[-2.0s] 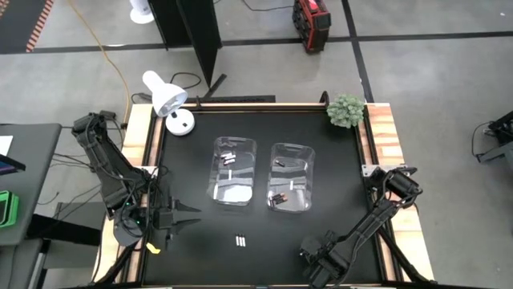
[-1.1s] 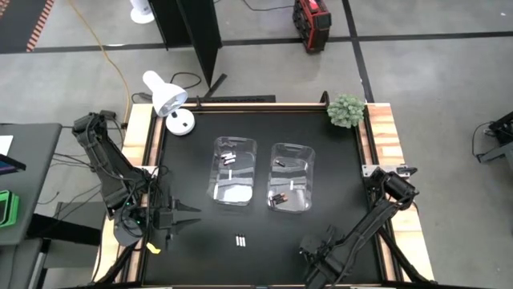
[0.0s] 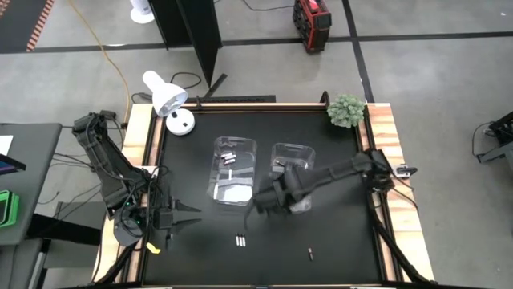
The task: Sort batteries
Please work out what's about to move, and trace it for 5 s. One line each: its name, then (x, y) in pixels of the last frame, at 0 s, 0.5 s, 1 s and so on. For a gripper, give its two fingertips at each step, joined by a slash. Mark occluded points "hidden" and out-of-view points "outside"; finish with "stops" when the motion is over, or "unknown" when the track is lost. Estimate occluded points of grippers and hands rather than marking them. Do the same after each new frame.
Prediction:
right gripper: (265, 209)/(268, 206) (268, 174)/(269, 171) (272, 174)/(274, 170) (277, 173)/(278, 169) (275, 173)/(277, 169) (273, 174)/(276, 169) (271, 174)/(277, 168) (270, 177)/(275, 171) (280, 197)/(284, 190) (299, 237)/(304, 231) (307, 257)/(313, 252)

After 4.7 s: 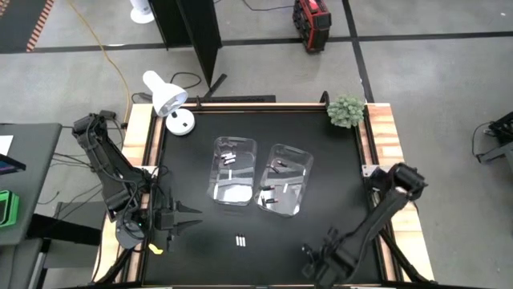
left gripper: (203, 212)/(203, 221) (203, 212)/(203, 221) (203, 212)/(203, 221) (203, 212)/(203, 221) (203, 212)/(203, 221) (203, 212)/(203, 221) (203, 212)/(203, 221) (203, 211)/(203, 220) (207, 204)/(207, 212) (213, 191)/(213, 200) (217, 181)/(218, 189)
right gripper: (307, 258)/(313, 251) (307, 257)/(313, 252) (306, 257)/(313, 253) (307, 257)/(313, 253) (307, 256)/(313, 253) (308, 256)/(313, 254) (309, 256)/(313, 254) (304, 255)/(308, 253) (291, 240)/(295, 237) (275, 215)/(278, 212) (267, 196)/(270, 193)

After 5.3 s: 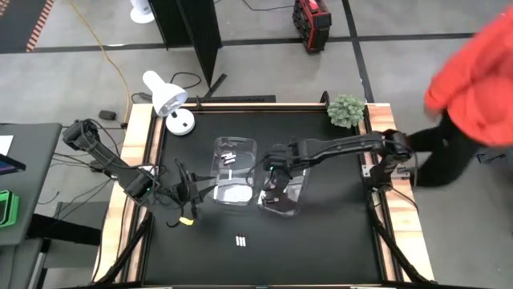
left gripper: (217, 177)/(218, 185) (217, 172)/(219, 180) (217, 170)/(219, 178) (218, 172)/(219, 180) (222, 192)/(222, 200) (233, 228)/(228, 235) (238, 236)/(232, 242) stops
right gripper: (270, 189)/(273, 186) (272, 181)/(275, 177) (270, 183)/(272, 178) (268, 185)/(270, 179) (267, 186)/(269, 179) (273, 183)/(276, 175) (289, 192)/(291, 183) (287, 189)/(289, 180) stops

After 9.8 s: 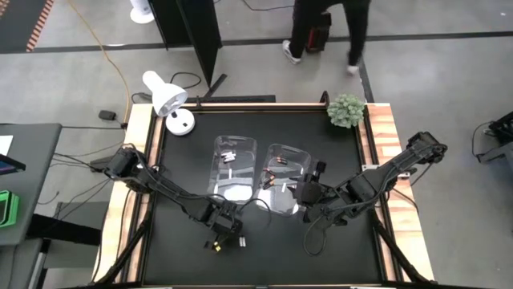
red and black power station: (312, 23) (313, 23) (316, 24) (317, 24) (323, 21) (370, 9) (399, 3) (403, 4) (401, 6) stops
left gripper: (238, 232)/(232, 234) (239, 234)/(233, 235) (240, 235)/(234, 237) (240, 235)/(234, 237) (240, 236)/(235, 238) (239, 236)/(235, 238) (239, 235)/(235, 236) (238, 232)/(234, 234) (236, 230)/(232, 231) (235, 227)/(231, 229) (231, 213)/(227, 215)

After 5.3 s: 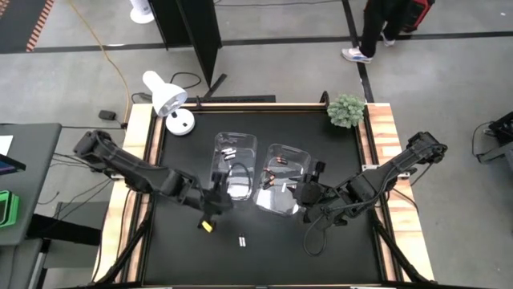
white tower fan: (141, 8) (141, 8) (141, 8) (141, 8) (141, 8) (141, 8) (141, 8) (131, 12) (114, 19) (101, 27) (103, 36)
left gripper: (228, 201)/(224, 203) (232, 177)/(228, 178) (234, 168)/(230, 169) (237, 168)/(233, 169) (237, 169)/(233, 169) (236, 169)/(232, 170) (235, 167)/(231, 172) (236, 172)/(231, 178) (238, 183)/(232, 188) (239, 200)/(233, 205) (236, 237)/(230, 242)
right gripper: (286, 187)/(289, 177) (286, 188)/(289, 178) (287, 192)/(290, 182) (288, 195)/(291, 185) stops

